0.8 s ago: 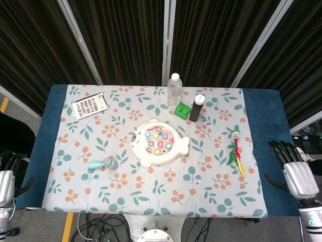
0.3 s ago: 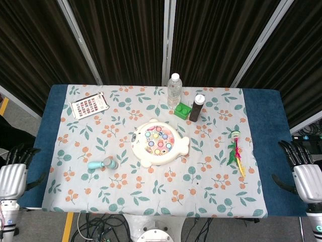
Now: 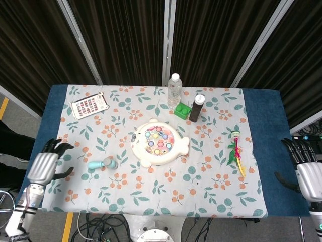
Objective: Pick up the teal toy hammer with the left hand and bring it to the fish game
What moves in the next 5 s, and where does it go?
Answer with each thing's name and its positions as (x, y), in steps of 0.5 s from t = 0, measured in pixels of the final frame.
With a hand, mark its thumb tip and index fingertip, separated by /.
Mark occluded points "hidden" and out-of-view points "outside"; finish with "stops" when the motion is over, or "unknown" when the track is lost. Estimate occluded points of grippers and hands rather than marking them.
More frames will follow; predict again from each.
teal toy hammer: (103, 164) (103, 164) (103, 164) (103, 164) (103, 164) (106, 159) (114, 142) (132, 128) (139, 129) stops
left robot hand: (73, 168)/(73, 147) (97, 171)/(100, 154) (104, 169)/(107, 156) (105, 168)/(107, 157) (106, 167)/(107, 158) (108, 163)/(108, 154) (116, 146)/(116, 138) (135, 131)/(135, 123) (140, 132)/(141, 124) stops
right robot hand: (276, 172)/(281, 140) (274, 171)/(279, 139) (273, 171)/(278, 139) (273, 172)/(279, 139) (274, 173)/(279, 140) (275, 174)/(280, 141) (277, 176)/(283, 144) (278, 178)/(285, 146) stops

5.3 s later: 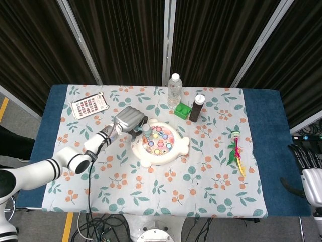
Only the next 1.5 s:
teal toy hammer: (140, 129) (123, 130) (111, 136) (108, 139)
left robot hand: (142, 132)/(142, 124) (126, 133)/(125, 125) (114, 140)/(112, 132) (112, 143)/(111, 135)

